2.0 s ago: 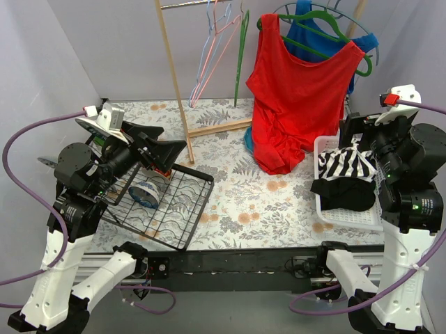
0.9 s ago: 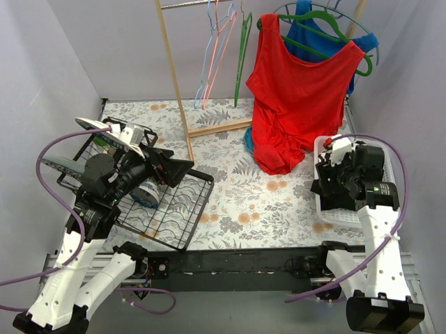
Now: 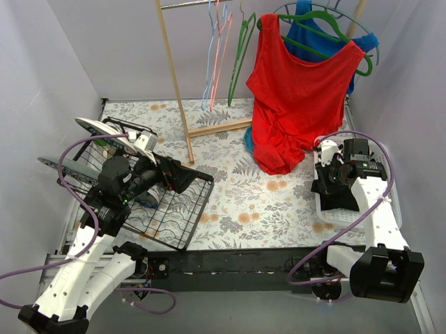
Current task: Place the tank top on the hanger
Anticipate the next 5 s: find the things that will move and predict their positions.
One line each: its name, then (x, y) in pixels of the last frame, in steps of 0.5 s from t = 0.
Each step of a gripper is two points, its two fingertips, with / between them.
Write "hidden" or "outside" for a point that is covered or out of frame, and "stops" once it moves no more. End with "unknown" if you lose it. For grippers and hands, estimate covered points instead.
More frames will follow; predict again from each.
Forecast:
black tank top: (344, 193) (344, 180) (343, 152) (311, 148) (287, 163) (267, 186) (259, 197) (259, 197) (257, 197) (238, 201) (236, 202)
robot's left gripper: (181, 161)/(198, 170) (182, 161)/(199, 170) (182, 154)/(199, 162) (185, 153)/(201, 162) (185, 153)/(201, 163) (186, 155)/(201, 165) (232, 188)/(244, 197) (223, 195)/(239, 202) (214, 185)/(230, 195) (205, 175)/(221, 188) (220, 181)/(238, 189)
robot's right gripper: (318, 188)/(320, 187) (332, 154)/(332, 154) (386, 66)/(386, 66) (365, 20)/(365, 20) (277, 80)/(277, 80) (249, 187)/(252, 166) (293, 189)/(300, 171) (281, 196)/(284, 183) (255, 170)/(255, 170) (246, 223)/(246, 220) (266, 199)/(269, 184)

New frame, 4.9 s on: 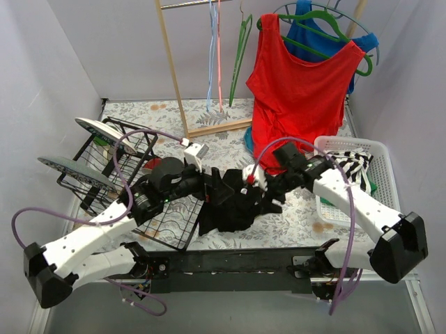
black tank top: (236, 202) (236, 202) (236, 202) (239, 197) (240, 196) (244, 179) (252, 160) (266, 159) (254, 194) (247, 207) (246, 207)
robot's left gripper: (216, 181)/(234, 190) (228, 175)/(248, 182) (226, 176)/(245, 184) (237, 172)/(250, 178) (237, 179)/(237, 179) (239, 157)/(239, 157) (226, 139)/(226, 139) (247, 142)/(247, 142) (229, 171)/(234, 174) (228, 191)/(241, 195) (238, 195)/(247, 195)
robot's right gripper: (260, 213)/(259, 196) (268, 203)/(275, 196) (276, 194)/(276, 194) (289, 169)/(289, 169) (290, 170)/(290, 170) (300, 146)/(300, 146) (310, 111)/(310, 111) (332, 93)/(332, 93) (307, 136)/(307, 136) (295, 149)/(295, 149) (294, 151)/(294, 151)

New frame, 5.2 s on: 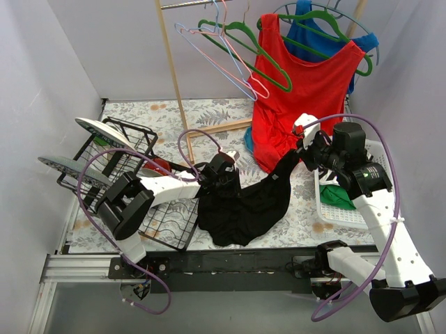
black tank top: (246, 207) (249, 191) (261, 139) (254, 189) (254, 193) stops
robot's left gripper: (243, 195)/(243, 195) (248, 151)/(248, 151) (226, 86)/(226, 86) (228, 152)/(228, 152) (223, 186)/(226, 186) (205, 164)/(225, 169) (202, 165)/(223, 170) stops
robot's right gripper: (294, 151)/(294, 151) (309, 122)/(309, 122) (356, 69)/(356, 69) (305, 142)/(305, 142) (288, 178)/(291, 175) (291, 113)/(308, 94) (292, 64)/(309, 48) (289, 62)/(305, 47) (288, 63)/(301, 51) (287, 67)/(292, 62) (284, 70)/(286, 68)

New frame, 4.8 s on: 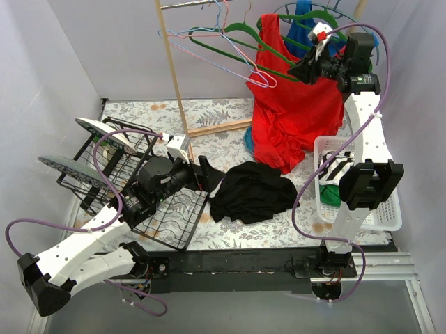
green plastic hanger: (244, 50) (240, 51) (245, 47) (261, 45) (287, 97) (289, 147) (263, 175) (251, 186) (251, 189) (259, 187) (278, 176)
robot's left gripper: (203, 167)/(224, 172) (204, 167)/(224, 172) (204, 168)/(225, 172) (204, 167)/(224, 173) (211, 161)/(229, 177) (222, 159)/(234, 184) (216, 155)/(225, 183) (222, 178)/(223, 181) (227, 190)/(227, 190) (234, 190)/(234, 190) (230, 168)/(237, 187)
robot's right gripper: (287, 71)/(289, 67) (278, 69)/(278, 69) (283, 66)/(284, 66) (292, 65)/(293, 64) (321, 113)/(322, 112) (330, 172)/(330, 172) (304, 191)/(304, 190) (294, 194)/(294, 194) (288, 193)/(290, 180) (257, 194)/(255, 181) (271, 175)/(271, 174)

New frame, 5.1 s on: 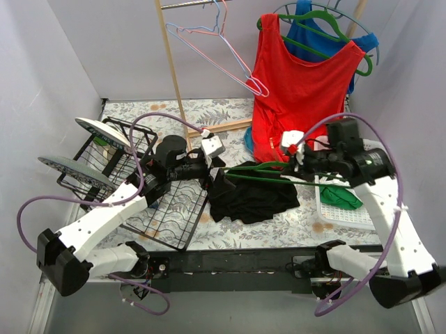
green plastic hanger: (280, 175) (293, 186) (293, 188) (290, 186) (280, 180) (275, 176) (267, 172) (267, 173) (259, 178) (258, 179) (244, 184)
robot's left gripper: (226, 165)/(235, 185) (216, 181)/(227, 186) (221, 191)/(221, 191) (225, 184)/(225, 184) (232, 175)/(232, 175) (235, 163)/(235, 163) (234, 156)/(243, 158) (219, 151)/(229, 174) (241, 167)/(242, 183) (246, 178)/(246, 178) (234, 184)/(234, 184)
robot's right gripper: (280, 172)/(280, 171) (292, 180)/(292, 179) (288, 184)/(288, 183) (283, 182)/(283, 181) (276, 176)/(276, 175) (274, 171)/(274, 170) (267, 167)/(267, 166) (265, 169)/(265, 169) (257, 176)/(257, 175) (257, 177)/(257, 176) (270, 163)/(273, 151)

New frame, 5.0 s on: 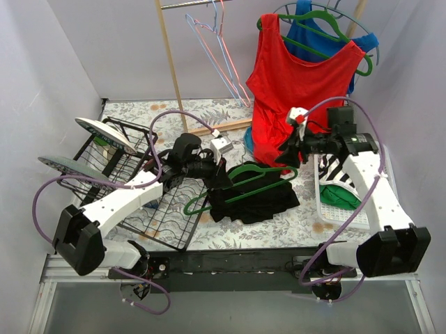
green plastic hanger: (242, 184) (241, 166) (239, 167) (236, 165) (234, 167) (235, 173) (233, 173) (234, 172) (237, 170) (238, 164) (240, 167)
robot's left gripper: (233, 183)/(233, 183) (228, 168)/(228, 168) (228, 170)/(228, 170) (225, 167)/(225, 167) (219, 169)/(219, 169) (223, 176)/(223, 176) (220, 171)/(220, 172) (221, 172)/(221, 173) (226, 175)/(226, 175) (226, 165)/(226, 165) (226, 165)/(226, 166)
robot's right gripper: (273, 160)/(277, 149) (285, 180)/(289, 171) (282, 202)/(283, 193) (282, 194)/(282, 194) (298, 159)/(298, 159) (298, 141)/(298, 141) (298, 141)/(298, 141) (294, 142)/(294, 142) (277, 142)/(277, 142) (287, 163)/(296, 142) (287, 165)/(291, 145)

